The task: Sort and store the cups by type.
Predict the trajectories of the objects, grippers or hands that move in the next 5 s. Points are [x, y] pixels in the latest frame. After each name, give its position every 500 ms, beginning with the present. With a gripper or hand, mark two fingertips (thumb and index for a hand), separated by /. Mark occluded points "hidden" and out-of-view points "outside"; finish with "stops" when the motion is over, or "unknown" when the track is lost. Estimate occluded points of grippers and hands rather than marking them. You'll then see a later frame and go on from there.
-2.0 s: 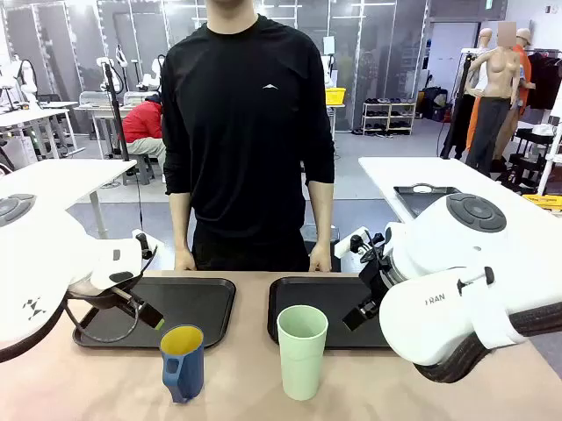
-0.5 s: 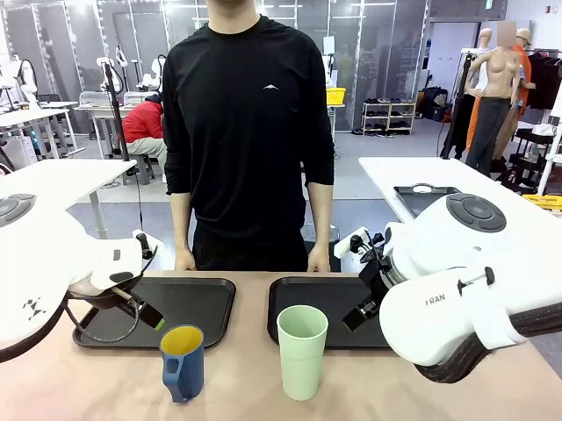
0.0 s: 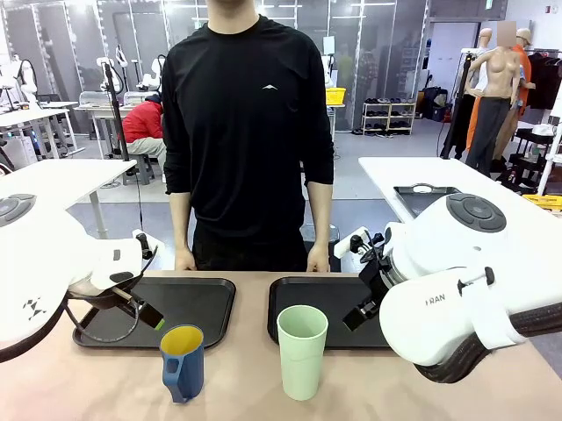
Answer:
hand on the right: [308, 270]/[317, 275] [306, 270]/[315, 275] [305, 270]/[313, 274] [305, 270]/[314, 274] [306, 270]/[314, 274] [305, 270]/[313, 274] [303, 270]/[312, 274] [303, 270]/[312, 274] [303, 270]/[312, 274] [301, 211]/[310, 214] [295, 63]/[306, 63]
robot's left gripper: [159, 324]/[131, 305] [159, 324]/[131, 305] [159, 323]/[131, 304] [164, 291]/[129, 278] [169, 281]/[129, 269] [166, 282]/[126, 269] [102, 270]/[60, 262] [84, 294]/[43, 290] stops
robot's right gripper: [379, 302]/[349, 324] [379, 302]/[349, 324] [384, 301]/[353, 322] [402, 267]/[360, 285] [403, 254]/[354, 272] [413, 249]/[365, 271] [462, 247]/[414, 259] [474, 283]/[431, 291] [474, 297]/[433, 304] stops

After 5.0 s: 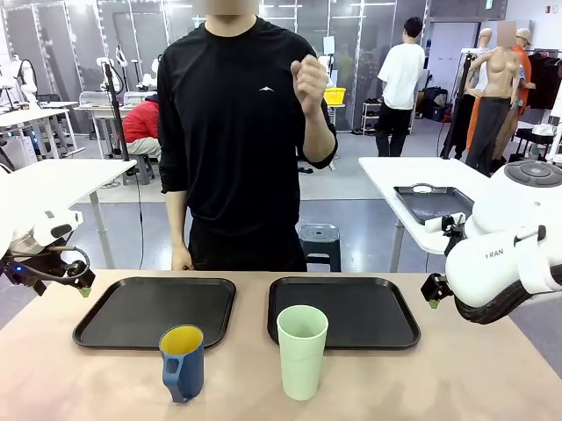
hand on the left: [191, 269]/[184, 277] [175, 271]/[169, 279] [174, 271]/[167, 279] [188, 271]/[181, 280] [191, 271]/[184, 280] stops
hand on the right: [295, 63]/[306, 63] [267, 216]/[288, 246] [263, 215]/[284, 245] [272, 221]/[291, 253] stops
robot's right gripper: [474, 296]/[433, 303] [474, 296]/[433, 303] [474, 296]/[433, 303] [474, 296]/[433, 303] [470, 294]/[432, 306] [476, 287]/[456, 319] [456, 275]/[460, 314] [448, 280]/[456, 319] [448, 288]/[458, 326] [421, 319]/[436, 355] [384, 316]/[398, 354]

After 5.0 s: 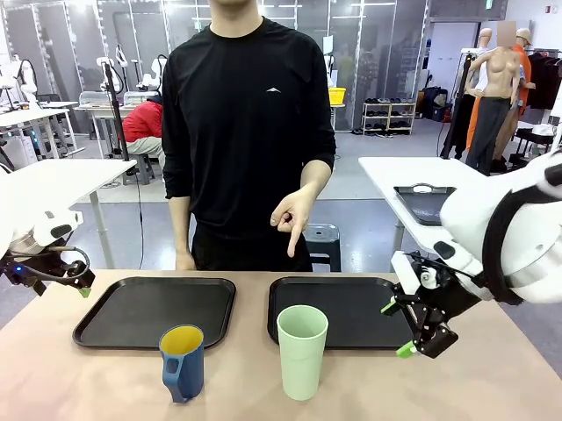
hand on the right: [272, 224]/[291, 256] [272, 223]/[291, 254] [272, 223]/[291, 254] [272, 224]/[291, 256] [272, 226]/[291, 258] [271, 227]/[289, 259] [269, 227]/[286, 260] [268, 228]/[284, 260] [268, 227]/[285, 259] [271, 230]/[288, 260] [287, 245]/[300, 265]
robot's right gripper: [384, 316]/[398, 354] [369, 333]/[382, 373] [357, 338]/[370, 374] [347, 325]/[358, 359] [350, 325]/[360, 359] [336, 330]/[349, 364] [318, 329]/[329, 361] [306, 331]/[317, 362] [295, 338]/[307, 369] [288, 341]/[300, 372] [283, 343]/[289, 360]

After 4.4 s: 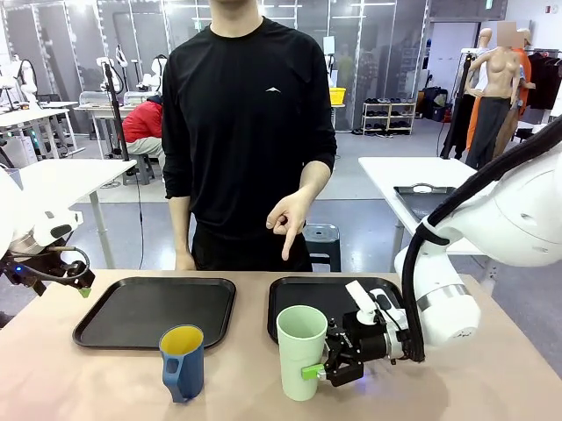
tall light green cup: [301, 352] [301, 344] [301, 336] [307, 317] [314, 310] [314, 310] [314, 310] [314, 310] [314, 310] [321, 298] [339, 267]
hand on the left: [195, 272]/[187, 281] [195, 273]/[188, 281] [196, 273]/[188, 282] [196, 275]/[189, 283] [196, 274]/[189, 282] [194, 273]/[187, 282] [192, 272]/[185, 281] [184, 272]/[177, 281] [177, 272]/[170, 281] [187, 270]/[180, 280] [197, 269]/[189, 278]
hand on the right: [268, 227]/[285, 259] [284, 242]/[297, 264] [300, 256]/[309, 269] [306, 268]/[316, 273] [301, 268]/[310, 275] [299, 268]/[308, 275] [292, 215]/[303, 223] [285, 199]/[299, 218] [280, 225]/[298, 257] [283, 227]/[298, 260] [284, 229]/[298, 261]
robot's right gripper: [289, 341]/[301, 373] [283, 341]/[290, 361] [284, 336]/[295, 364] [294, 306]/[305, 335] [300, 299]/[311, 329] [300, 299]/[311, 329] [300, 299]/[311, 329] [300, 299]/[311, 329] [300, 299]/[311, 329] [303, 295]/[313, 324] [329, 256]/[334, 280]

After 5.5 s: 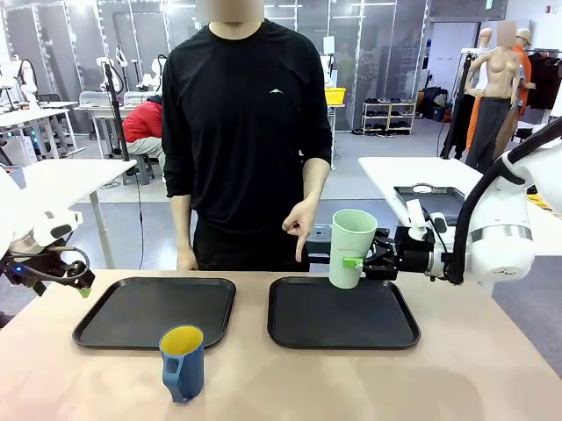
tall light green cup: [350, 248] [354, 253] [350, 270] [348, 278] [347, 282] [348, 282] [350, 282] stops
hand on the right: [284, 228]/[299, 261] [282, 228]/[296, 261] [281, 229]/[295, 261] [282, 231]/[296, 264] [288, 246]/[300, 267] [309, 268]/[316, 271] stops
robot's right gripper: [342, 240]/[342, 261] [345, 246]/[346, 266] [343, 263]/[343, 282] [341, 274]/[341, 293] [341, 275]/[341, 294] [343, 275]/[343, 296] [350, 275]/[349, 294] [364, 279]/[364, 298] [387, 279]/[387, 298] stops

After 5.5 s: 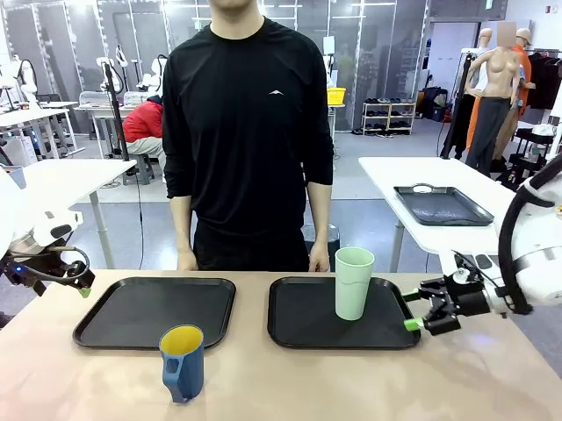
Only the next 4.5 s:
hand on the left: [197, 270]/[189, 279] [197, 269]/[189, 278] [176, 156]/[169, 145] [183, 144]/[162, 139] [187, 194]/[171, 211] [192, 244]/[179, 284] [195, 253]/[183, 298] [197, 253]/[185, 298] [196, 254]/[184, 299] [198, 257]/[185, 301]
hand on the right: [310, 270]/[318, 275] [308, 270]/[317, 275] [308, 270]/[317, 274] [306, 269]/[314, 271] [305, 266]/[312, 268] [304, 263]/[310, 265] [312, 266]/[319, 268] [320, 269]/[327, 272] stops
robot's left gripper: [86, 294]/[45, 291] [86, 294]/[45, 291] [86, 294]/[45, 291] [86, 294]/[45, 291] [86, 294]/[45, 291] [86, 294]/[45, 291] [85, 296]/[47, 290] [62, 313]/[44, 289] [47, 334]/[56, 299] [44, 337]/[56, 302]
robot's right gripper: [402, 298]/[403, 322] [434, 323]/[442, 358] [445, 312]/[451, 347] stops

